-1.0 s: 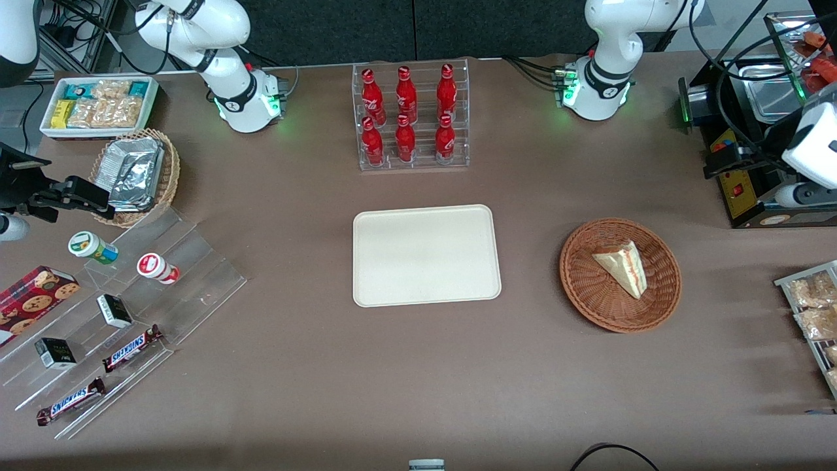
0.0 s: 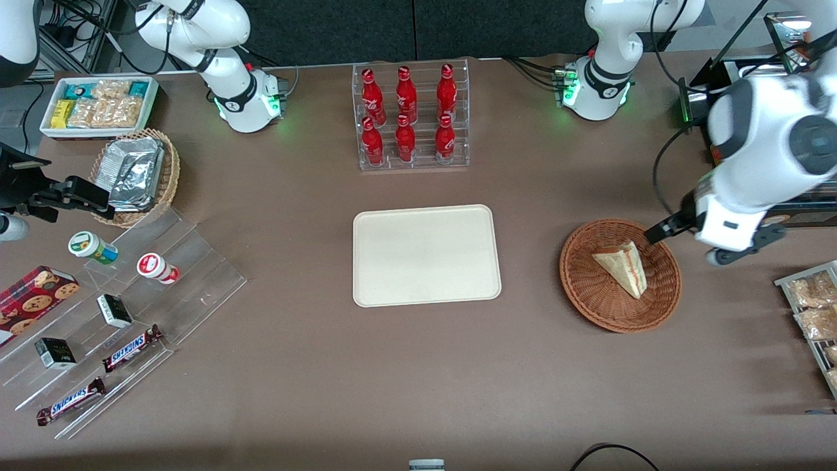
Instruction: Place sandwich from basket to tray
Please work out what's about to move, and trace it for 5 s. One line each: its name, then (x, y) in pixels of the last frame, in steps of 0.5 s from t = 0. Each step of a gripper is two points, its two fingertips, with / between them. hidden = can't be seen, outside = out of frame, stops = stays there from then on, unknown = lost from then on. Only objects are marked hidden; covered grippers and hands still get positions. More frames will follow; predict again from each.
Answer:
triangular sandwich: (624, 267) (624, 267) (624, 267) (625, 267) (636, 264) (648, 262) (601, 245) (527, 238) (469, 243) (441, 247) (435, 246)
gripper: (650, 239)/(687, 221) (623, 250)/(650, 226) (616, 260)/(641, 237) (615, 260)/(640, 238) (622, 257)/(630, 249) (643, 249)/(648, 246) (622, 226)/(628, 223) (526, 205)/(532, 203) (459, 209)/(465, 209) (437, 225)/(443, 224) (431, 226)/(436, 225)

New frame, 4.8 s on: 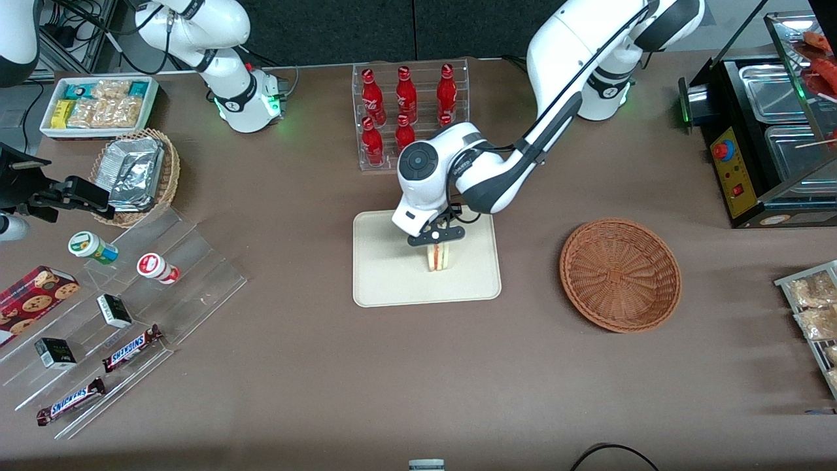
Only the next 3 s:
gripper: (434, 226)/(440, 225) (428, 226)/(437, 225) (417, 235)/(449, 227) (450, 243)/(487, 225) (513, 235)/(552, 212) (585, 220)/(631, 201) (657, 185)/(710, 174)

